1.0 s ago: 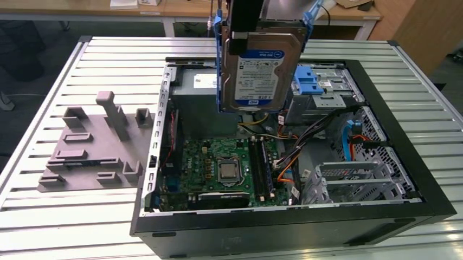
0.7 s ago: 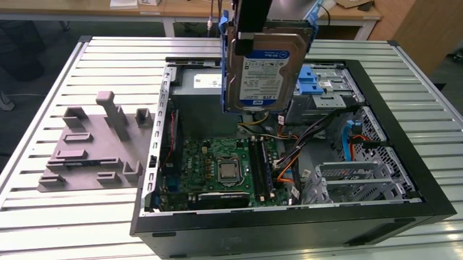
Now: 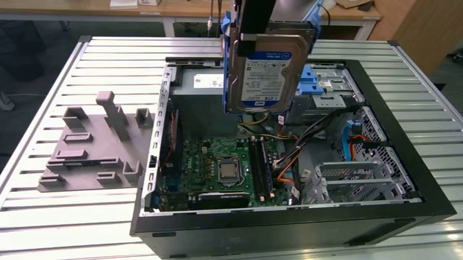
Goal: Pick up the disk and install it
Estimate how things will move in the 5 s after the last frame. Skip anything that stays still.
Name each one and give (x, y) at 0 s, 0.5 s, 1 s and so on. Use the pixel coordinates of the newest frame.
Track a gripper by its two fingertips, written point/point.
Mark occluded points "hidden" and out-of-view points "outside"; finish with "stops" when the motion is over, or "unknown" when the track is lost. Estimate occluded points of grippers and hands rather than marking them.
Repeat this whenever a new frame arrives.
hard drive in blue caddy: (266, 67) (268, 71) (269, 75) (270, 79) (273, 81) (275, 82) (278, 83) (279, 85) (280, 87) (281, 89) (282, 90)
gripper: (244, 43)/(246, 54) (245, 46)/(247, 58) (245, 50)/(247, 63) (246, 54)/(248, 67) (250, 56)/(252, 69) (255, 58)/(258, 70) (255, 58)/(258, 71) (255, 58)/(258, 71) (256, 60)/(259, 73) (256, 63)/(259, 76) (257, 64)/(259, 77)

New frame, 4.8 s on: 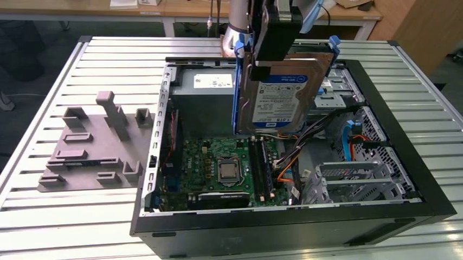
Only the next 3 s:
gripper: (257, 64)/(259, 77) (257, 64)/(260, 78) (257, 64)/(260, 78) (257, 65)/(260, 79) (258, 68)/(261, 82) (260, 69)/(263, 83) (265, 69)/(268, 83)

